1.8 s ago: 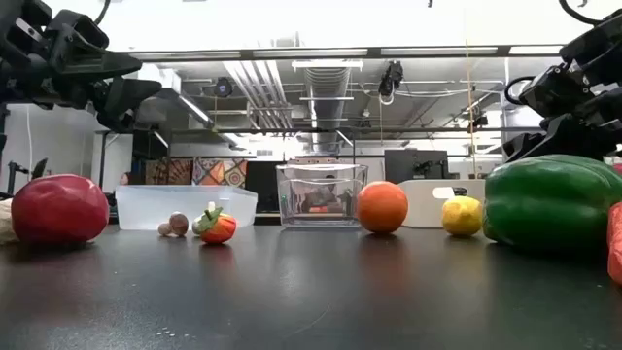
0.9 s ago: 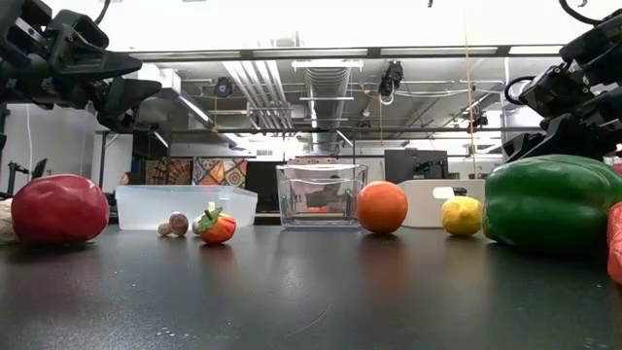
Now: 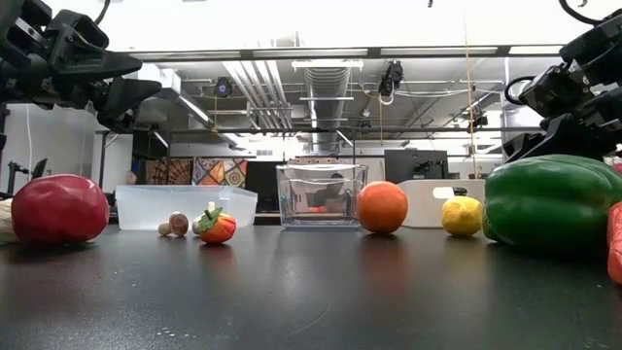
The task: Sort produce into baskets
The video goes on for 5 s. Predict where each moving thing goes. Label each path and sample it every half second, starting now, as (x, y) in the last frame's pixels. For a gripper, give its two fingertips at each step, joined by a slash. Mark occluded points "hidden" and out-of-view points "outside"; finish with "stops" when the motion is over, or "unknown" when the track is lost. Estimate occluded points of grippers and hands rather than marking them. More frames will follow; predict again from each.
robot's left gripper: (160, 87)/(143, 69) (160, 87)/(143, 69) (160, 87)/(143, 69) (156, 0)/outside (155, 54)/(159, 28) (176, 58)/(186, 36) (179, 81)/(186, 59) (104, 134)/(107, 113) (83, 170)/(78, 165) (88, 189)/(81, 187) (89, 200)/(83, 199)
robot's right gripper: (515, 186)/(501, 190) (514, 189)/(495, 183) (489, 154)/(491, 174) (451, 54)/(449, 77) (461, 72)/(468, 88) (460, 52)/(465, 68) (458, 50)/(465, 68) (457, 53)/(464, 72) (449, 66)/(461, 90) (450, 61)/(463, 87) (448, 56)/(460, 82)

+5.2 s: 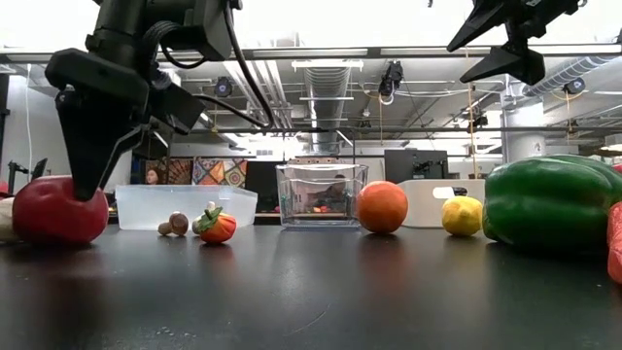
red apple: (60, 211) (79, 208) (96, 208) (103, 209) (98, 211) (165, 132) (295, 70) (307, 143) (309, 170) (306, 194) (308, 205)
robot's left gripper: (91, 199)/(85, 198) (108, 167)/(104, 158) (134, 116)/(133, 106) (111, 174)/(123, 161) (114, 207)/(118, 205) (188, 121)/(195, 104) (295, 70)/(307, 57) (298, 148)/(312, 141) (305, 159)/(321, 153) (301, 149)/(318, 142) (283, 75)/(296, 58)
robot's right gripper: (448, 56)/(460, 82) (448, 56)/(460, 82) (448, 56)/(460, 82) (448, 55)/(460, 82) (448, 54)/(461, 82) (448, 54)/(461, 81) (449, 55)/(460, 81) (448, 57)/(459, 81) (448, 57)/(459, 82) (449, 57)/(460, 82) (441, 71)/(454, 96)

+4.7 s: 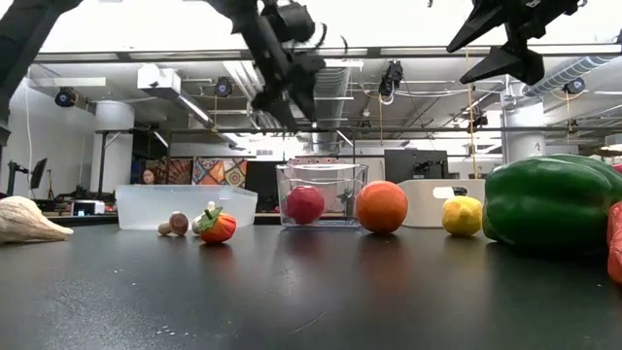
orange: (382, 207) (382, 207) (382, 207) (382, 207) (381, 207) (379, 207) (341, 139) (318, 124) (312, 159) hidden hidden
robot's left gripper: (296, 125)/(312, 116) (252, 61)/(264, 42) (222, 48)/(228, 22) (220, 40)/(224, 15) (223, 42)/(228, 17) (228, 50)/(235, 26) (227, 51)/(235, 26) (227, 48)/(235, 22) (218, 56)/(229, 29) (178, 86)/(190, 61) (111, 106)/(126, 85)
robot's right gripper: (448, 58)/(460, 84) (422, 69)/(438, 97) (383, 94)/(409, 121) (378, 133)/(411, 145) (368, 174)/(402, 179) (367, 196)/(398, 199) (357, 140)/(381, 156) (310, 105)/(328, 119) (307, 153)/(324, 160) (307, 162)/(326, 169) (307, 158)/(328, 168)

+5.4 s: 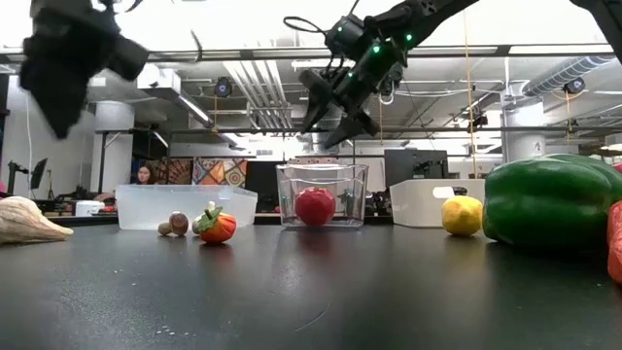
beige toy chicken drumstick: (25, 220) (25, 220) (28, 221) hidden hidden hidden hidden hidden hidden (311, 62) (390, 127)
robot's left gripper: (50, 142)/(60, 129) (15, 207)/(10, 211) (18, 223)/(15, 226) (100, 142)/(100, 134) (220, 24)/(222, 15) outside outside outside outside (226, 22)/outside (225, 24)/outside
robot's right gripper: (305, 132)/(326, 145) (305, 115)/(325, 130) (304, 114)/(324, 129) (312, 99)/(330, 116) outside/(297, 29) outside outside outside outside (305, 54)/(305, 54) (382, 115)/(382, 115)

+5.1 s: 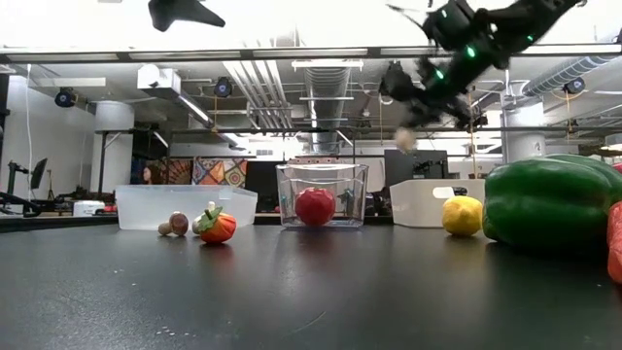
strawberry: (217, 227) (217, 227) (217, 227) (217, 227) (217, 227) (217, 227) (217, 227) (218, 227) (229, 193) (261, 137) (298, 124)
robot's left gripper: (225, 24)/outside (224, 28)/(235, 3) (210, 52)/(223, 31) (200, 70)/(210, 48) (213, 104)/(215, 89) (244, 167)/(235, 157) (229, 207)/(215, 197) (224, 232)/(214, 229) (224, 219)/(219, 216) (264, 132)/(263, 129) (306, 115)/(309, 111)
robot's right gripper: (403, 132)/(403, 132) (425, 170)/(425, 171) (412, 185)/(415, 187) (406, 186)/(415, 189) (399, 158)/(413, 167) (395, 114)/(408, 126) (394, 114)/(406, 127) (395, 116)/(408, 128) (395, 116)/(408, 128) (393, 112)/(405, 126) (399, 76)/(411, 91)

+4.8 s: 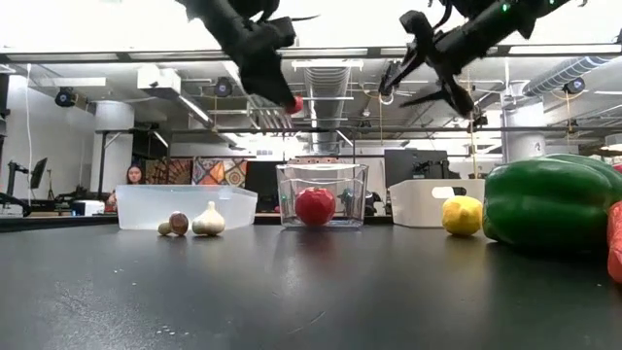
strawberry: (293, 104) (307, 155) (304, 168) (297, 200) (293, 217) stops
green bell pepper: (556, 203) (556, 203) (556, 203) (556, 203) (556, 203) (552, 203) (546, 202) (528, 202) (447, 139) (398, 117) (389, 116)
robot's left gripper: (294, 107)/(296, 104) (305, 158)/(308, 155) (304, 168)/(308, 165) (302, 160)/(308, 153) (291, 84)/(295, 72) (265, 28)/(268, 14) (262, 29)/(265, 14) (262, 29)/(265, 13) (262, 30)/(265, 15) (259, 24)/(264, 6) (241, 14)/outside
robot's right gripper: (387, 88)/(398, 104) (439, 68)/(456, 81) (456, 49)/(476, 66) (487, 20)/(524, 53) (496, 71)/(545, 100) (525, 146)/(564, 154) (518, 173)/(553, 179) (504, 167)/(527, 175) (446, 107)/(475, 128) (374, 85)/(396, 103) (392, 120)/(410, 125)

